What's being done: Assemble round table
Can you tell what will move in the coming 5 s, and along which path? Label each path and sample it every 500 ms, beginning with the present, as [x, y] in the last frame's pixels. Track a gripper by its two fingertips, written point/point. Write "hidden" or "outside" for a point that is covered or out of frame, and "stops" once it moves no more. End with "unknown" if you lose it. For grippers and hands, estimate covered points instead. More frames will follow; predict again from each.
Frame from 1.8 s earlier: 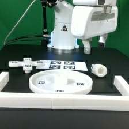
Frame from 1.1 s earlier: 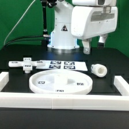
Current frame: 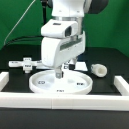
white round table top: [61, 83] [61, 83] [60, 83] [66, 84] [79, 86] [86, 87] stops
gripper: [60, 77]/[70, 70] [55, 83]/[65, 76] [56, 84]/[62, 79] [58, 84]/[64, 79] [74, 86]/[79, 81] [83, 88]/[87, 83] [82, 89]/[88, 82] [80, 74]/[90, 68] [88, 66]/[101, 62] [86, 66]/[102, 63] [91, 67]/[110, 66]

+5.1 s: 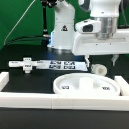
white cylindrical table leg: [99, 70] [99, 70] [99, 70] [99, 70] [99, 70] [99, 68] [100, 57] [99, 57] [98, 55] [96, 53] [95, 53]
gripper: [91, 67]/[110, 66] [91, 64]/[109, 64] [91, 65]/[109, 65] [90, 69]/[107, 69] [94, 71]/[105, 71] [95, 70]/[106, 70] [93, 55]/[105, 53] [92, 60]/[103, 58] [92, 56]/[104, 54] [89, 47]/[102, 46] [88, 49]/[101, 48]

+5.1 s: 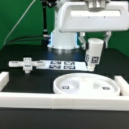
white cylindrical table leg: [94, 53] [90, 57] [89, 62] [89, 64] [88, 66] [88, 68] [87, 68] stops
gripper: [87, 48]/[101, 48] [84, 52]/[97, 52] [83, 56]/[97, 56] [83, 59]/[96, 58] [83, 62]/[95, 62] [82, 64]/[95, 63] [79, 55]/[100, 54] [79, 54]/[100, 53] [77, 60]/[97, 57] [77, 62]/[97, 60] [81, 62]/[93, 60]

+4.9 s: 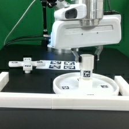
gripper: [81, 62]/[93, 60] [80, 61]/[94, 61] [82, 61]/[94, 62] [84, 61]/[93, 63] [89, 61]/[90, 63] [92, 60]/[92, 64] [89, 61]/[98, 64] [83, 62]/[99, 63] [81, 62]/[103, 61] [81, 63]/[102, 60] [84, 64]/[100, 60]

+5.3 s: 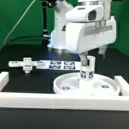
gripper: [87, 65]/[99, 60] [88, 66]/[94, 60] [90, 68]/[90, 62] [90, 68]/[84, 62] [88, 67]/[85, 64] [86, 67]/[87, 64] [83, 67]/[91, 64] [82, 67]/[94, 65] [81, 66]/[95, 66] [82, 65]/[94, 67] [84, 65]/[93, 68]

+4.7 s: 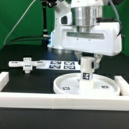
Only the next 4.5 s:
gripper: [83, 65]/[94, 67] [86, 65]/[91, 68] [89, 65]/[90, 68] [90, 64]/[89, 69] [86, 64]/[93, 70] [82, 65]/[98, 68] [78, 67]/[98, 67] [81, 67]/[104, 65] [81, 69]/[100, 65] [85, 68]/[98, 64]

